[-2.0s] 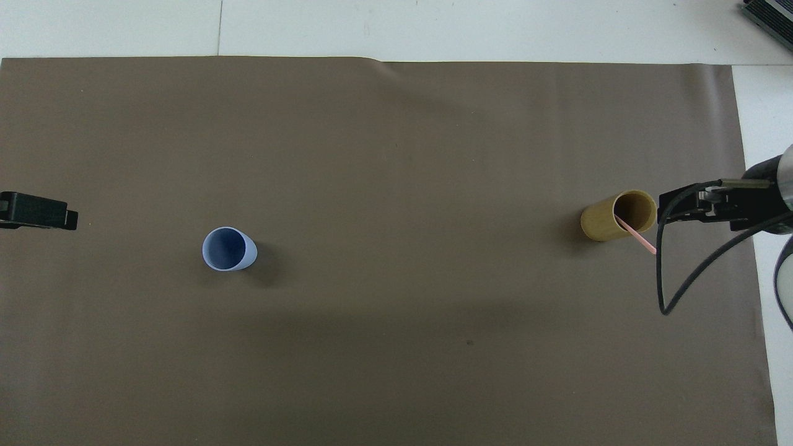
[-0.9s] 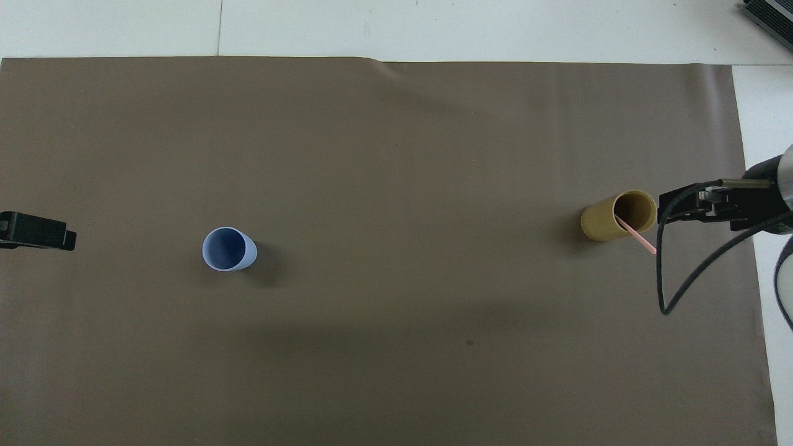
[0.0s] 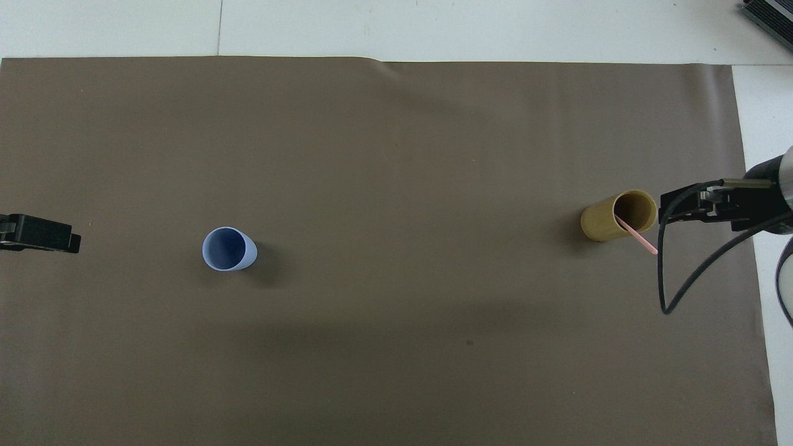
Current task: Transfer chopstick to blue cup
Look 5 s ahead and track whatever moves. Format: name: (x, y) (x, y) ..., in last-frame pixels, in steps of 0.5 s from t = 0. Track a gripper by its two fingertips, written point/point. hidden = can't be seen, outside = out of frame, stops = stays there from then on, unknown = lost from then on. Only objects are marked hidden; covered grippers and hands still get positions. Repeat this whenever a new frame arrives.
blue cup: (229, 249) (229, 249) (229, 249) (229, 249) (230, 248) (235, 243) (233, 221) (361, 235) (404, 245) (420, 258) (421, 259)
robot's left gripper: (69, 242)/outside (145, 238)/(87, 239) (191, 249)/(141, 253) (219, 251)/(171, 256) (231, 254)/(202, 256) (218, 236)/(216, 237) (250, 217)/(247, 217) (344, 234)/(341, 234) (384, 242)/(382, 242) (401, 256)/(399, 256) (411, 258)/(396, 258)
robot's right gripper: (735, 223)/(665, 217) (735, 223)/(665, 217) (736, 223)/(665, 217) (737, 223)/(667, 217) (737, 223)/(667, 218) (736, 224)/(666, 218) (737, 224)/(667, 219) (741, 225)/(671, 219) (737, 221)/(669, 215) (721, 229)/(658, 223) (701, 238)/(643, 234)

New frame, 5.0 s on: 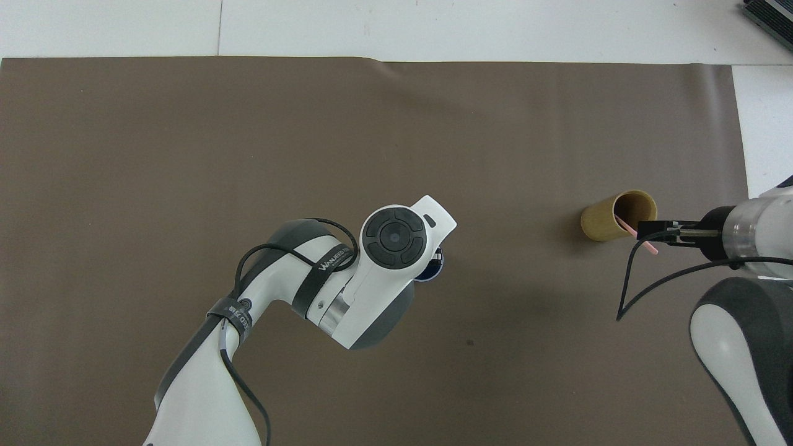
pink chopstick: (631, 232) (631, 232) (631, 232) (631, 232) (629, 231) (627, 227) (632, 221) (640, 221) (667, 224) (542, 242) (453, 259)
robot's left gripper: (412, 258)/(394, 258) (380, 220)/(329, 227) (251, 208)/(194, 218) (176, 209)/(119, 219) (93, 218)/(34, 229) (52, 218)/outside (38, 197)/outside (65, 201)/outside (63, 209)/outside stops
robot's right gripper: (700, 238)/(642, 233) (686, 235)/(631, 238) (671, 230)/(627, 242) (659, 235)/(631, 246) (650, 243)/(635, 250) (646, 241)/(640, 244) (660, 232)/(654, 235) (696, 235)/(688, 237) (678, 234)/(670, 234) (545, 256)/(538, 253) (469, 281)/(463, 278)

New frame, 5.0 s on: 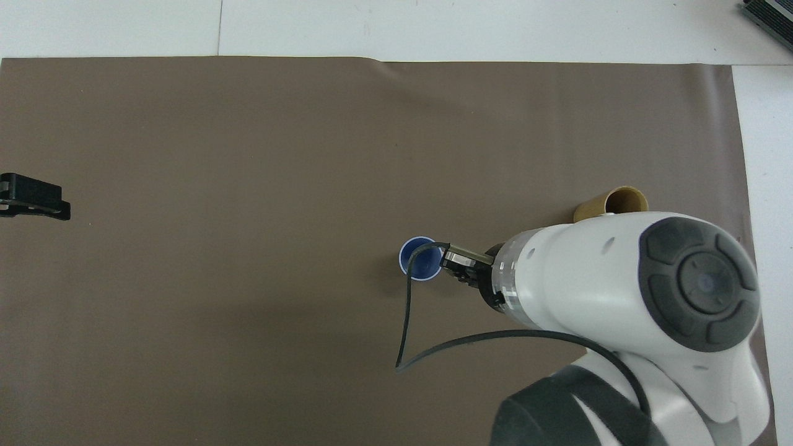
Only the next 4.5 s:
pink chopstick: (446, 260) (429, 270) (423, 272) (423, 272) (426, 280) stops
robot's right gripper: (466, 282)/(459, 279) (436, 289)/(429, 287) (434, 288)/(428, 286) (440, 286)/(420, 281) (494, 254)/(439, 241) (607, 233)/(544, 219) (678, 219)/(608, 202) (705, 206)/(635, 192) (701, 206)/(631, 196) (702, 206)/(632, 198)

